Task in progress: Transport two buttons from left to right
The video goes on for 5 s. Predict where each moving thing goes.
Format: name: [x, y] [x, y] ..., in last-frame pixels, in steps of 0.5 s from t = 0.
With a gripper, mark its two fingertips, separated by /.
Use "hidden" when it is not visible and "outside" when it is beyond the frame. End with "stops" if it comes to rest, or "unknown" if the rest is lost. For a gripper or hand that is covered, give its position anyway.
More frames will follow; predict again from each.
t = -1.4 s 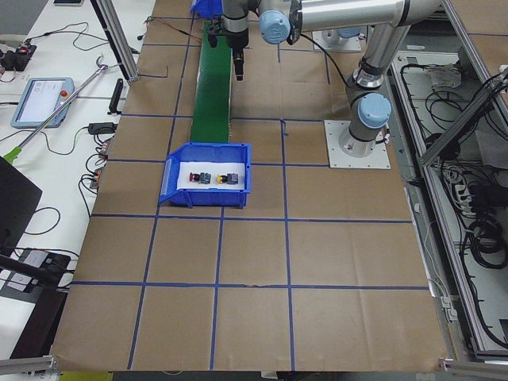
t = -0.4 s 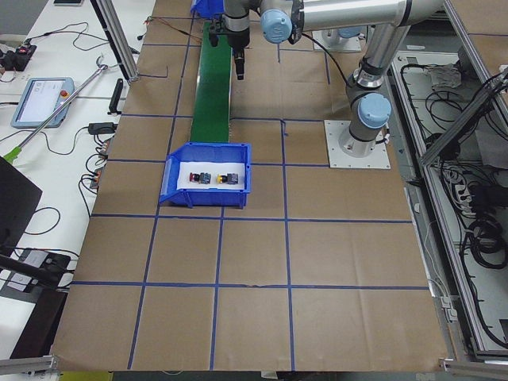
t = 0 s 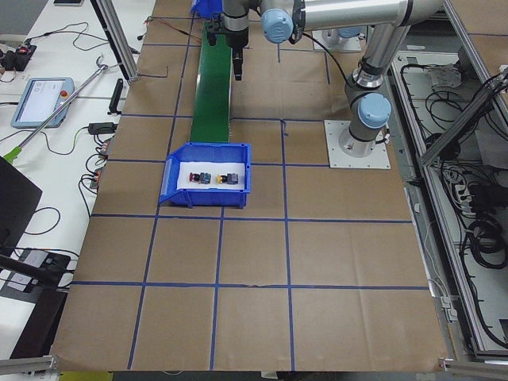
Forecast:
yellow push button: [228, 179] [228, 179] [228, 179] [228, 179] [228, 179] [228, 179] [228, 179] [228, 179] [228, 179] [224, 169] [220, 156]
robot's left gripper: [239, 80]/[239, 64] [235, 97]/[236, 80] [237, 135]/[237, 114] [233, 165]/[233, 143] [227, 173]/[228, 152] [226, 180]/[228, 160] [228, 187]/[230, 167] [233, 190]/[233, 171] [232, 185]/[232, 177] [229, 180]/[229, 171] [226, 166]/[226, 157]

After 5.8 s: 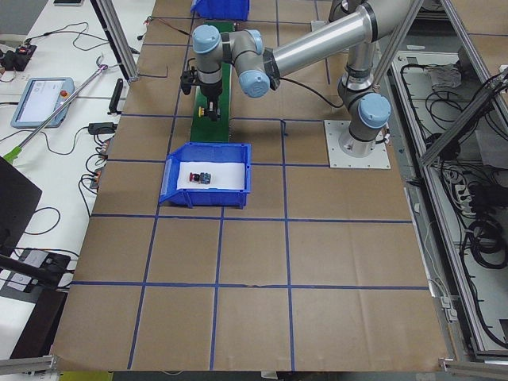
yellow push button: [209, 113] [209, 112] [209, 112] [209, 112] [209, 108] [210, 105] hidden hidden hidden hidden [211, 88]
robot's left gripper: [215, 120]/[216, 112] [213, 115]/[214, 108] [213, 122]/[214, 115] [209, 119]/[211, 104] [209, 104]/[212, 88] [206, 115]/[208, 97] [209, 148]/[211, 128] [207, 166]/[209, 146] [200, 178]/[203, 158] [200, 185]/[202, 165] [200, 188]/[203, 169]

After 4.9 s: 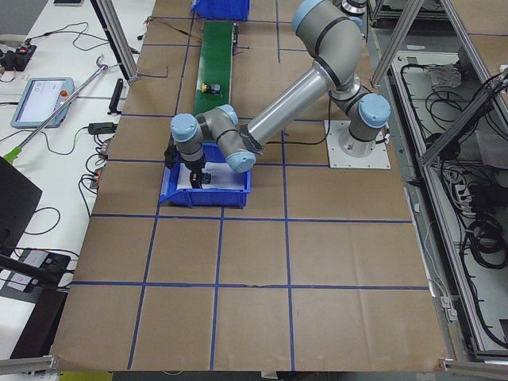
yellow push button: [211, 88] [211, 85] [211, 82] [212, 78] [212, 75] [213, 72] [213, 70] hidden hidden hidden hidden
red push button: [200, 178] [200, 178] [199, 176] [196, 167] [198, 151] [202, 133] [205, 119] [207, 120] [210, 121] stops
robot's left gripper: [201, 188]/[203, 168] [200, 187]/[201, 172] [197, 184]/[198, 175] [194, 175]/[195, 166] [200, 159]/[201, 150] [202, 143]/[203, 134] [206, 120]/[207, 112] [212, 112]/[212, 105] [213, 121]/[213, 114] [211, 129]/[211, 122] [210, 129]/[210, 122]

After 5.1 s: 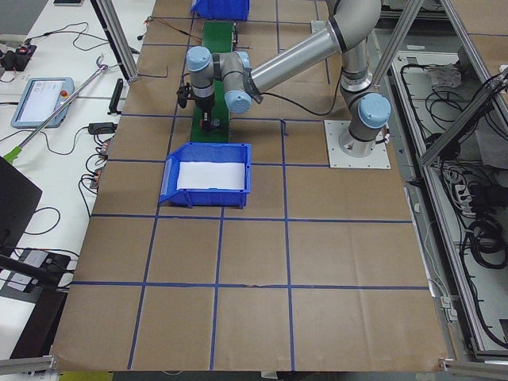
red push button: [210, 124] [210, 120] [211, 116] [211, 112] [211, 108] [212, 105] [212, 101] [212, 98] [212, 94] [212, 91] [213, 87]
robot's left gripper: [209, 129]/[210, 121] [208, 122]/[209, 105] [220, 100]/[221, 83] [235, 79]/[236, 62] [241, 78]/[242, 62] stops
robot's right gripper: outside outside [235, 2]/outside [223, 14]/[223, 4] [220, 23]/[222, 13] [216, 27]/[218, 18] [215, 36]/[217, 27] [215, 41]/[217, 32] [216, 42]/[217, 34] [214, 24]/[214, 19] outside

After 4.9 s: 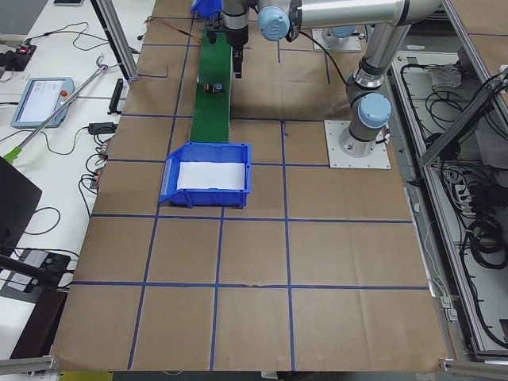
red push button: [213, 88] [213, 84] [213, 81] [214, 78] [214, 75] [214, 72] [214, 69] [215, 65] [215, 62] [215, 59] [215, 57]
robot's right gripper: outside outside outside outside [233, 2]/outside [235, 3]/outside outside outside outside outside [220, 8]/outside

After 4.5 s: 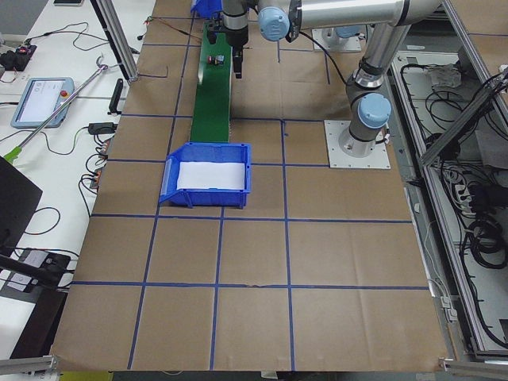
red push button: [215, 60] [215, 57] [216, 55] [216, 52] [216, 49] [216, 47] [217, 44] hidden hidden hidden hidden
robot's right gripper: outside [220, 8]/outside [217, 17]/[220, 7] [216, 25]/[219, 14] [216, 27]/[219, 16] [216, 31]/[219, 21] [213, 40]/[217, 30] [213, 46]/[217, 36] [218, 47]/[221, 39] [216, 29]/[218, 25] outside

